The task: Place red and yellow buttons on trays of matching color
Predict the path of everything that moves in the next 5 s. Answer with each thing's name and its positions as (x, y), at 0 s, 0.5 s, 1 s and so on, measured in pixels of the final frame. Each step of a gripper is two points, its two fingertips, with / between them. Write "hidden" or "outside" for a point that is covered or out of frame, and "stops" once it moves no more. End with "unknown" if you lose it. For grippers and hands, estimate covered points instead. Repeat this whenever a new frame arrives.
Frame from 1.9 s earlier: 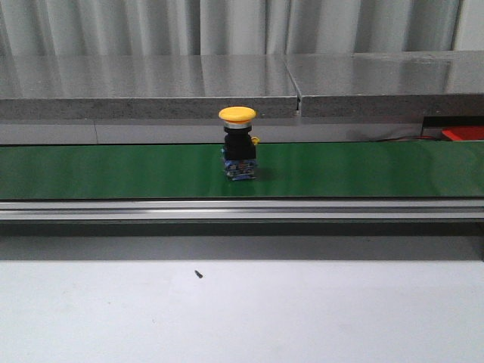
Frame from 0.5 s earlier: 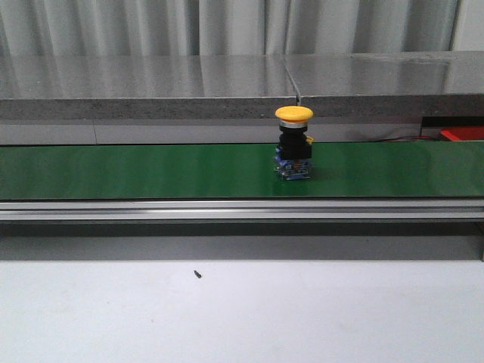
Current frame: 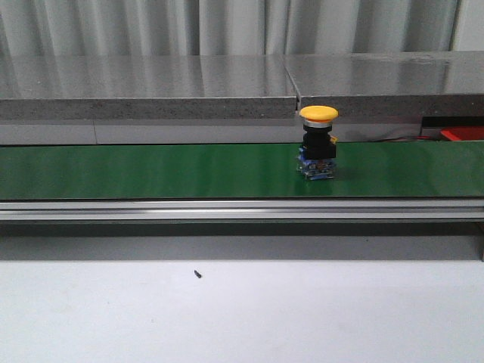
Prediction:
yellow push button: (318, 143) (343, 143) (368, 142) (390, 140) (398, 138) hidden hidden hidden hidden hidden hidden
robot's right gripper: outside (482, 26)/outside (409, 72)/(453, 86) (377, 114)/(416, 125) (387, 118)/(415, 125) outside outside stops

